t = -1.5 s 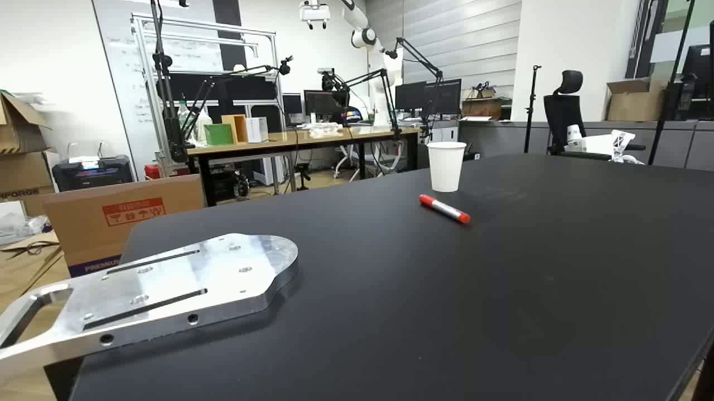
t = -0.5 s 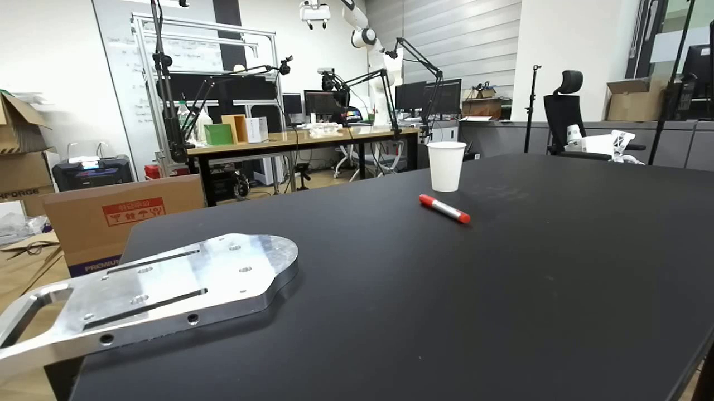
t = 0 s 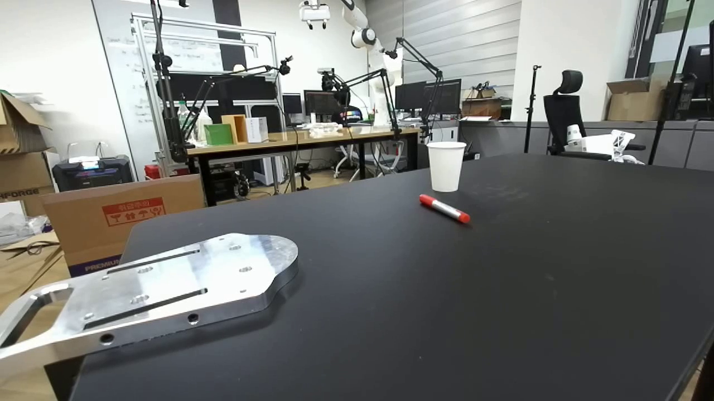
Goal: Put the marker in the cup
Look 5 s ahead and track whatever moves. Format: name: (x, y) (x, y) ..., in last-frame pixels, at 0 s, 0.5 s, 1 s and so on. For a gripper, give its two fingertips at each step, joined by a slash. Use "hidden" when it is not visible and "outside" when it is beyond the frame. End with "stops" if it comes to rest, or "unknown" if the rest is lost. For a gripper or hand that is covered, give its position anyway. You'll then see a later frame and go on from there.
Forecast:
red marker: (444, 208) (444, 208) (444, 208) (444, 208) (444, 208) (444, 208) (444, 208) (445, 208) (451, 208) (455, 205) (457, 181)
black robot gripper: outside outside (480, 47)/(522, 50) (470, 52)/(513, 55) (460, 59)/(502, 61) (455, 111)/(498, 112) (451, 163)/(495, 162) (449, 206)/(490, 204) (456, 213)/(481, 209) (461, 214)/(472, 210) (460, 188)/(473, 186)

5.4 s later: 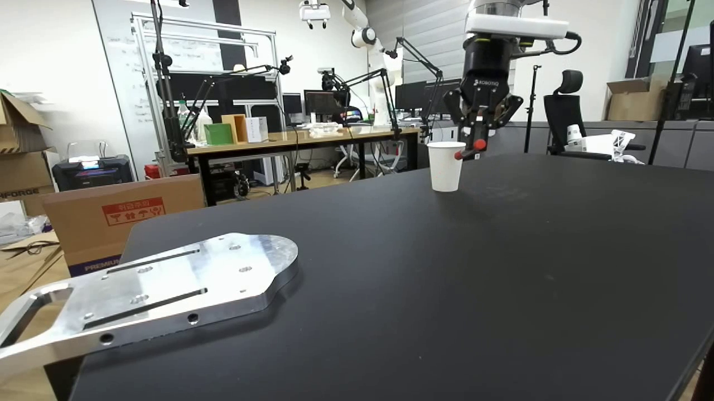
red marker: (470, 149) (473, 130) (456, 120) (457, 101) (457, 100) (453, 99) (453, 100) (453, 100) (452, 109) (450, 121) (450, 128)
black robot gripper: (469, 153)/(482, 151) (472, 122)/(485, 122) (452, 107)/(464, 108) (453, 88)/(464, 90) (454, 88)/(464, 90) (450, 86)/(460, 89) (450, 86)/(460, 90) (450, 87)/(460, 90) (448, 95)/(458, 98) (446, 107)/(456, 110) (445, 114)/(456, 117)

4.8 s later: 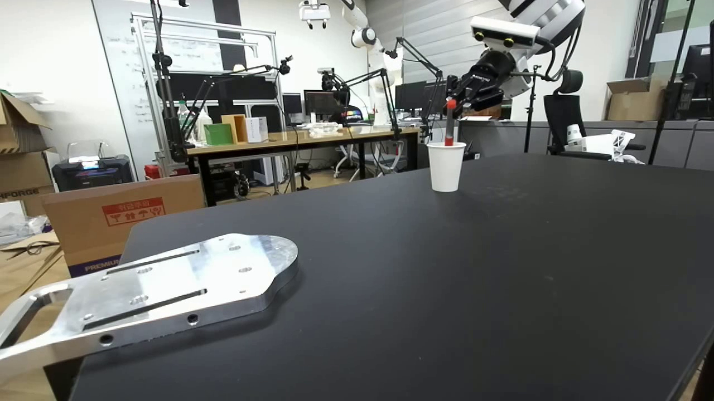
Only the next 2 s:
red marker: (450, 127) (450, 130) (450, 134) (448, 140) (444, 155)

